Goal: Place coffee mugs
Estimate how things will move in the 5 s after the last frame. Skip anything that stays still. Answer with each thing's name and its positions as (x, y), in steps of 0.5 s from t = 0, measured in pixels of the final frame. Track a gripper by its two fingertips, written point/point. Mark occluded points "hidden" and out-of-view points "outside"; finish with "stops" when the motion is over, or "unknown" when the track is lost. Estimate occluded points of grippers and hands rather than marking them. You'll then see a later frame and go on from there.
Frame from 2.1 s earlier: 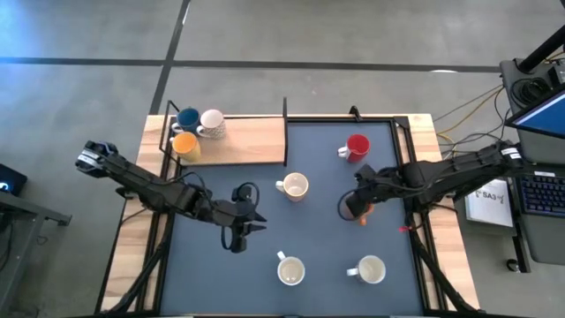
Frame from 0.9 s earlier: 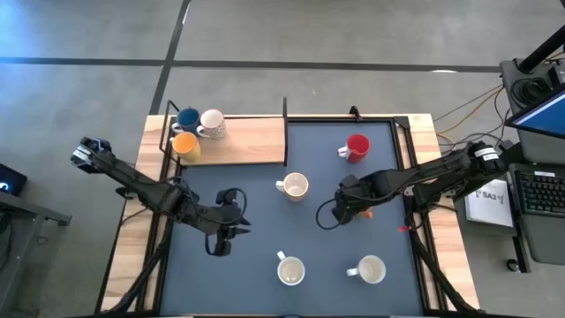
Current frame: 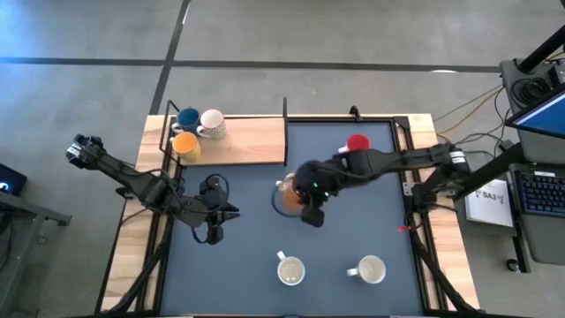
orange mug: (296, 194) (272, 156) (268, 150) (261, 154) (257, 151) (259, 140) stops
robot's right gripper: (298, 200)/(298, 200) (275, 163)/(275, 163) (271, 154)/(271, 154) (268, 166)/(268, 166) (268, 156)/(268, 155) (269, 150)/(269, 149) (268, 151)/(268, 151) (266, 148)/(265, 148) (265, 149)/(265, 148) (265, 150)/(263, 146) (257, 153)/(257, 148)

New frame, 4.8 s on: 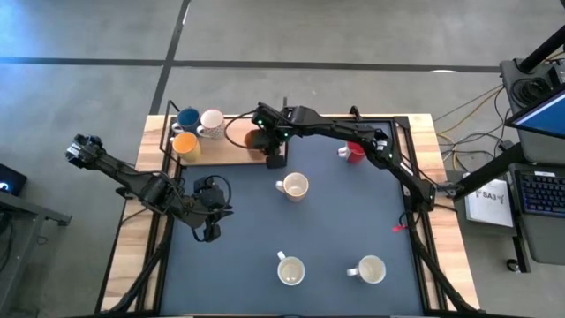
orange mug: (258, 143) (260, 140) (261, 138) (263, 135) (267, 129) (271, 122) stops
robot's right gripper: (261, 151)/(260, 146) (252, 151)/(252, 146) (254, 152)/(254, 149) (258, 144)/(258, 143) (265, 128)/(265, 127) (268, 123)/(268, 122) (268, 123)/(268, 121) (264, 122)/(264, 118) (267, 141)/(268, 138) (298, 171)/(298, 168) (321, 167)/(322, 165)

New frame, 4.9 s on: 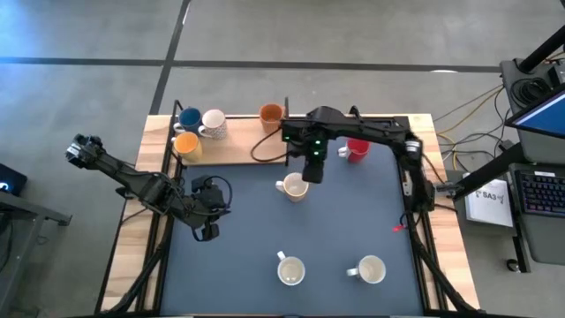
red mug with white handle: (355, 148) (355, 148) (351, 156) (348, 164) (344, 171) (334, 181) (324, 191) (323, 195) stops
robot's left gripper: (229, 208)/(230, 211) (230, 208)/(230, 211) (230, 208)/(231, 211) (230, 208)/(231, 211) (230, 208)/(231, 211) (230, 208)/(231, 211) (231, 209)/(232, 212) (246, 214)/(246, 217) stops
robot's right gripper: (313, 168)/(314, 165) (344, 157)/(345, 154) (350, 154)/(353, 147) (351, 158)/(351, 157) (339, 180)/(339, 180) (325, 200)/(325, 200) (322, 207)/(322, 206) (322, 207)/(324, 202) (307, 199)/(306, 194) (303, 197)/(301, 192) (301, 197)/(300, 193)

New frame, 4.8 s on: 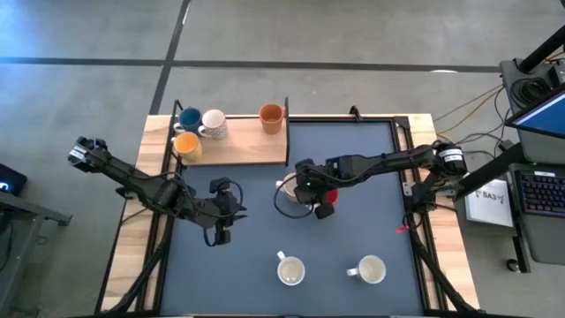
cream mug: (294, 186) (289, 185) (284, 184) (276, 176) (265, 158) (260, 163) (260, 166) (260, 171) stops
robot's left gripper: (246, 210)/(246, 215) (244, 210)/(245, 215) (234, 208)/(234, 212) (228, 203)/(228, 208) (224, 201)/(224, 206) (222, 200)/(222, 205) (217, 197)/(217, 202) stops
robot's right gripper: (302, 197)/(300, 192) (299, 198)/(298, 196) (289, 199)/(289, 198) (272, 189)/(272, 189) (266, 163)/(266, 163) (265, 164)/(265, 164) (258, 175)/(258, 175) (258, 181)/(258, 180) (266, 183)/(267, 176) (305, 204)/(305, 197) (321, 212)/(322, 205)

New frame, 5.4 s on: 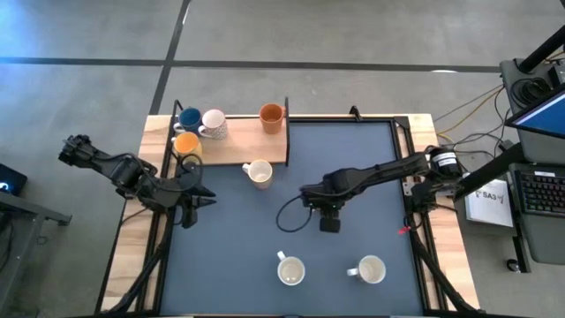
white mug: (290, 269) (290, 269) (290, 269) (290, 269) (290, 269) (290, 269) (292, 268) (292, 264) (283, 247) (271, 220) (267, 211)
robot's right gripper: (325, 212)/(325, 208) (304, 201)/(304, 200) (291, 191)/(291, 191) (286, 190)/(287, 185) (303, 236)/(302, 231) (295, 259)/(296, 252) (295, 259)/(296, 251) (296, 257)/(296, 253) (284, 239)/(284, 239) (271, 198)/(271, 198) (270, 192)/(270, 191)

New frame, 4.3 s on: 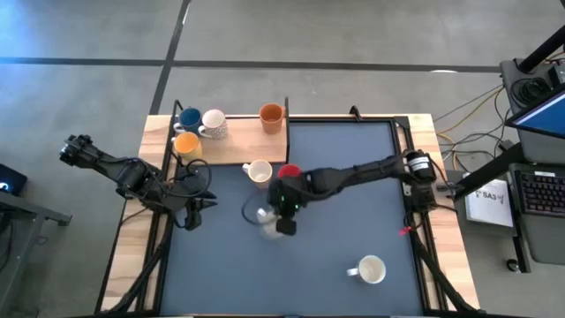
white mug: (272, 223) (268, 214) (265, 205) (261, 196) stops
white mug: (369, 269) (369, 269) (369, 269) (369, 269) (369, 269) (369, 269) hidden hidden hidden (349, 242) hidden
robot's left gripper: (216, 199)/(217, 203) (216, 198)/(216, 203) (214, 198)/(215, 202) (214, 198)/(215, 202) (214, 198)/(215, 202) (214, 198)/(215, 202) (216, 203)/(217, 207) (219, 204)/(219, 208) (222, 211)/(222, 215) stops
robot's right gripper: (274, 213)/(274, 213) (271, 191)/(271, 191) (268, 190)/(268, 190) (269, 191)/(269, 186) (296, 220)/(297, 216) (334, 255)/(336, 251) (362, 287)/(363, 282) (369, 284)/(371, 277) (363, 274)/(363, 274) (339, 250)/(339, 250) (320, 243)/(320, 243)

